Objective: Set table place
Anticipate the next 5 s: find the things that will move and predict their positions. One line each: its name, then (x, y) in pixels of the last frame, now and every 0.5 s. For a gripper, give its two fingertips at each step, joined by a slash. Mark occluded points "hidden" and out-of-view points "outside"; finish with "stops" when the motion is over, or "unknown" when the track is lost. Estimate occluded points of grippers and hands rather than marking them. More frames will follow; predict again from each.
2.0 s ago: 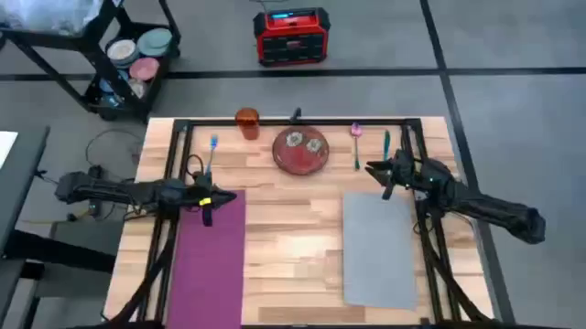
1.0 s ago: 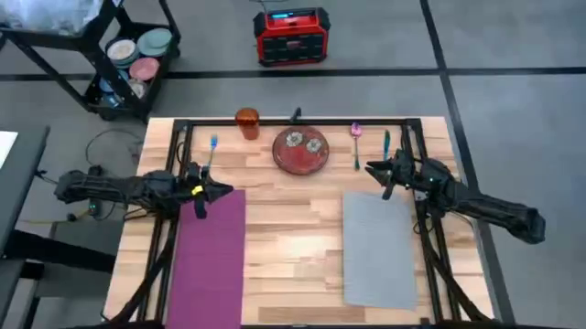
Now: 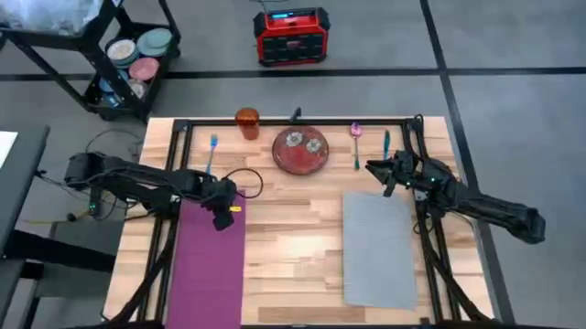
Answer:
purple cloth napkin: (208, 260) (216, 255) (225, 245) stops
left gripper: (233, 197)/(231, 199) (246, 193)/(244, 195) (256, 182)/(254, 184) (259, 176)/(258, 179) (248, 173)/(246, 178) (248, 168)/(243, 177) (254, 163)/(246, 175) (251, 166)/(240, 178) (248, 169)/(234, 182) (245, 172)/(234, 183) (241, 176)/(237, 180)

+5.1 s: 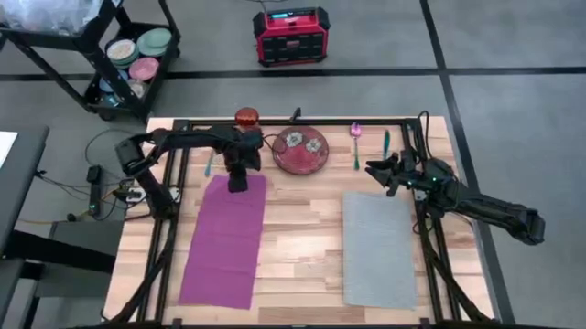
purple cloth napkin: (226, 242) (226, 245) (224, 253) (223, 260) (222, 267) stops
left gripper: (240, 177)/(237, 180) (242, 185)/(239, 186) (237, 205)/(234, 207) (233, 224)/(230, 226) (229, 243)/(226, 245) (227, 256)/(224, 258) (225, 262)/(222, 264) (224, 273)/(222, 275) (220, 281)/(218, 282) (216, 285)/(213, 287) (216, 286)/(209, 289)

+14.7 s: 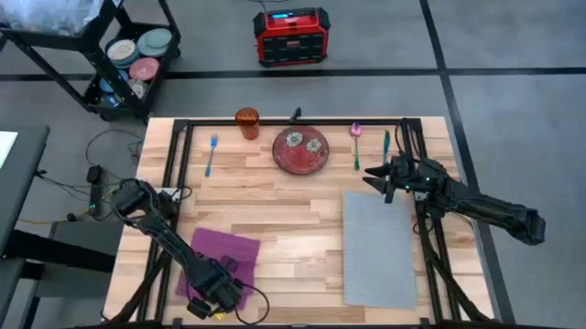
purple cloth napkin: (219, 269) (215, 266) (214, 276) (212, 284) (213, 285) (217, 283) (238, 274) (255, 263) (259, 251) (262, 239) (262, 239)
left gripper: (212, 295)/(209, 298) (209, 294)/(206, 296) (198, 304)/(195, 306) (202, 305)/(200, 307) (204, 299)/(201, 301) (210, 290)/(207, 291) (235, 266)/(233, 268) (255, 245)/(253, 247) (254, 238)/(252, 240) (253, 231)/(251, 233) (251, 236)/(249, 238)

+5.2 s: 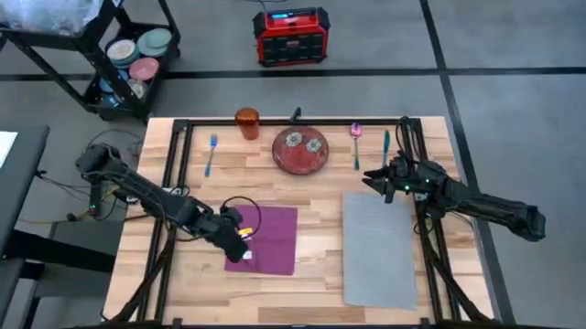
left gripper: (250, 239)/(248, 241) (246, 238)/(243, 243) (243, 238)/(238, 244) (244, 238)/(238, 245) (245, 239)/(238, 246) (246, 239)/(240, 246) (246, 240)/(241, 246) (245, 241)/(242, 245) (243, 246)/(240, 248) (235, 252)/(232, 255) (235, 253)/(233, 256)

